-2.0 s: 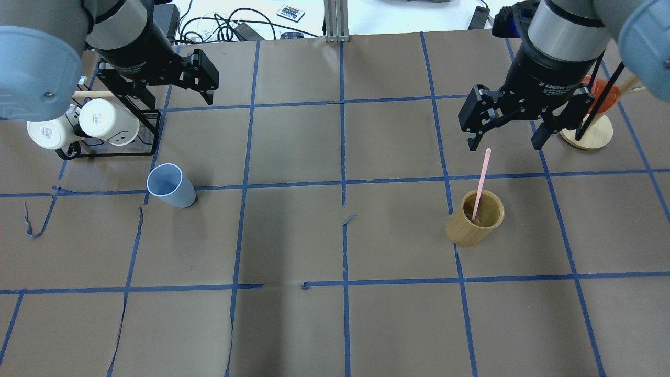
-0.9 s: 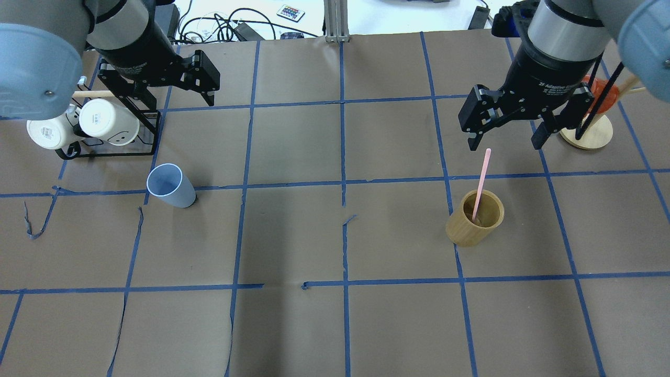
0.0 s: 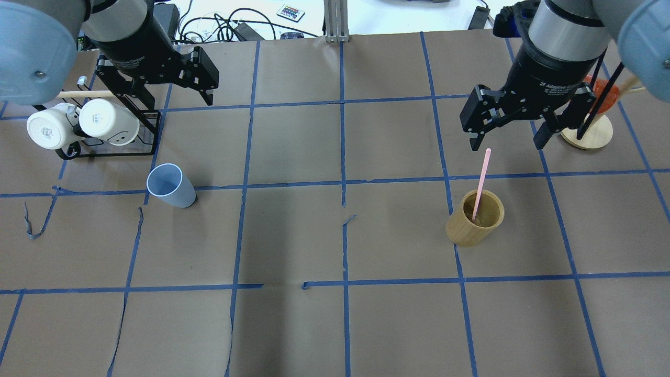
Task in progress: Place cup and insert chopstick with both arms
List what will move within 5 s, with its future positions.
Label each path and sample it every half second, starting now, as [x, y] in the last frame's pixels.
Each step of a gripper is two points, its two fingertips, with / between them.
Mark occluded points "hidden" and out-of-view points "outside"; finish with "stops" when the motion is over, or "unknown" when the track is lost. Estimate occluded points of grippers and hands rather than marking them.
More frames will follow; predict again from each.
light blue cup: [172, 185] [172, 185] [172, 185] [172, 185] [172, 187] [172, 189] [177, 185] [212, 165] [281, 150] [324, 138] [343, 134]
pink chopstick: [479, 192] [479, 192] [479, 192] [479, 192] [479, 192] [479, 192] [479, 192] [479, 192] [481, 191] [482, 189] [492, 167]
robot's left gripper: [156, 105]/[209, 101] [143, 106]/[196, 105] [104, 138]/[147, 141] [116, 166]/[155, 168] [127, 177]/[159, 178] [142, 190]/[166, 190] [158, 188]/[160, 188] [194, 168]/[196, 168] [266, 154]/[268, 153] [311, 137]/[313, 137] [329, 138]/[331, 138]
robot's right gripper: [475, 145]/[534, 145] [474, 137]/[532, 136] [465, 138]/[515, 136] [458, 141]/[506, 140] [463, 147]/[509, 146] [476, 155]/[515, 156] [474, 157]/[501, 158] [477, 159]/[496, 160] [482, 158]/[489, 159] [485, 156]/[490, 156] [499, 125]/[504, 125]

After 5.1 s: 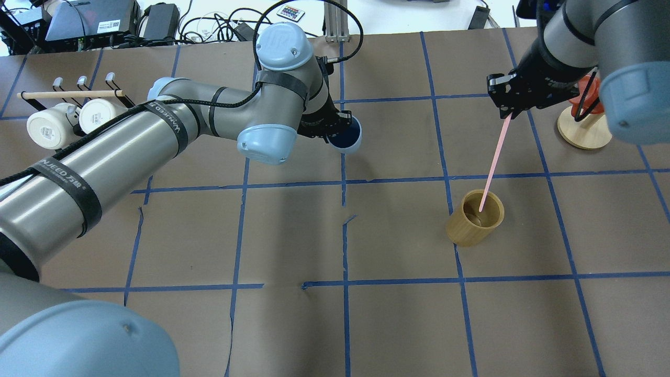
pink chopstick: [495, 160] [508, 124] [507, 103] [490, 96] [449, 92] [400, 90] [352, 88] [331, 90] [333, 95] [339, 100] [343, 103]
robot's left gripper: [329, 138]/[331, 137] [329, 136]/[331, 136] [317, 136]/[329, 134] [296, 124]/[330, 115] [239, 93]/[282, 88] [177, 84]/[228, 86] [175, 103]/[226, 105] [173, 102]/[223, 103] stops
robot's right gripper: [503, 115]/[508, 115] [519, 71]/[524, 71] [520, 43]/[526, 43] [500, 41]/[506, 42] [449, 30]/[454, 30] [374, 21]/[379, 21] [332, 36]/[337, 36] [332, 52]/[337, 51] [332, 53]/[337, 53] [321, 54]/[349, 52] [347, 50]/[397, 50]

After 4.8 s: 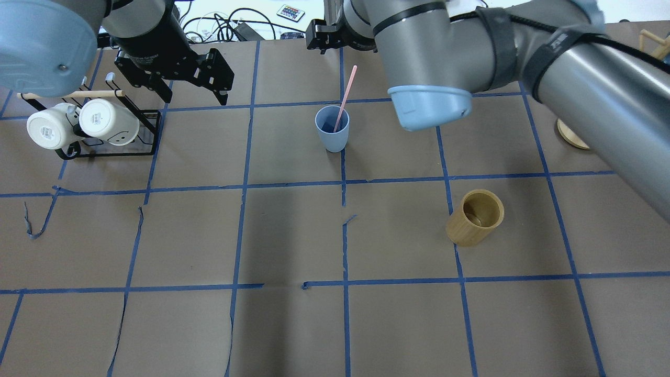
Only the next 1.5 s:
robot's right gripper: [328, 48]/[376, 47] [394, 74]/[448, 75] [451, 108]/[508, 103] [476, 126]/[534, 123]

